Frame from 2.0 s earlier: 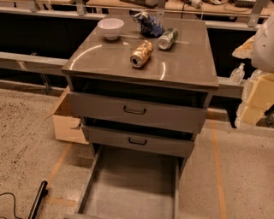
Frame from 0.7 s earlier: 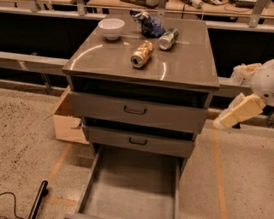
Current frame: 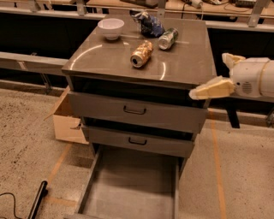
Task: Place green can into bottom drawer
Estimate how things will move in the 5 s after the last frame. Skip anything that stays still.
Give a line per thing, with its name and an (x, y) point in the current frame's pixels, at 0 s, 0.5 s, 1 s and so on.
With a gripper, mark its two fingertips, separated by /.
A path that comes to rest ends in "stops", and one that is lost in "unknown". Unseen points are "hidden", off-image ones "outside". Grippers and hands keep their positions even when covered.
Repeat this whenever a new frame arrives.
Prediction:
robot gripper: (191, 94)/(224, 56) (178, 78)/(217, 50) (174, 63)/(220, 45) (168, 64)/(214, 46) (161, 63)/(210, 45) (158, 62)/(205, 47) (154, 59)/(200, 47) (152, 53)/(198, 44) (151, 47)/(196, 41) (149, 44)/(193, 41) (146, 42)/(189, 41)

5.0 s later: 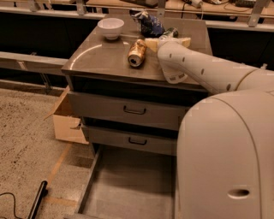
green can: (168, 39) (168, 39) (168, 39) (167, 38) (167, 38) (171, 37) (174, 38) (176, 35) (178, 32) (174, 41) (169, 50)
robot gripper: (146, 42)/(189, 41) (146, 39)/(186, 39) (149, 37)/(184, 37) (154, 37)/(178, 37) (155, 37)/(176, 38) (160, 37)/(181, 36) (164, 40)/(185, 38) (167, 38)/(187, 34) (170, 36)/(189, 30) (167, 44)/(185, 37) (164, 52)/(181, 44)

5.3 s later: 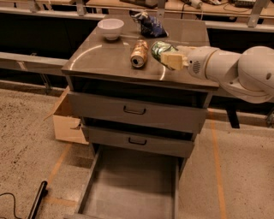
green can: (166, 55) (165, 55) (161, 59) (147, 71) (136, 88) (129, 117) (123, 145) (119, 156) (121, 163) (124, 167) (124, 169)
robot gripper: (162, 58)/(178, 49) (161, 58)/(177, 49) (158, 60)/(173, 52) (147, 73)/(161, 65) (137, 90)/(150, 82) (129, 120)/(142, 109) (122, 148)/(135, 136) (116, 158)/(130, 147) (118, 165)/(131, 154) (121, 170)/(133, 159) (121, 173)/(131, 162)

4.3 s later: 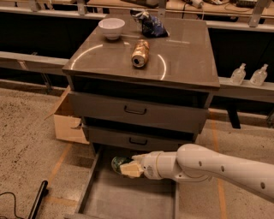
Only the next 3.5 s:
green can: (124, 166) (124, 168) (123, 170) (122, 174) (119, 182) (118, 187) (118, 192) (118, 195)
robot gripper: (122, 169)/(133, 158) (121, 172)/(132, 161) (120, 175)/(131, 164) (118, 179)/(128, 168) (116, 187)/(126, 176) (115, 191)/(125, 181) (113, 194)/(124, 185) (111, 197)/(126, 186)

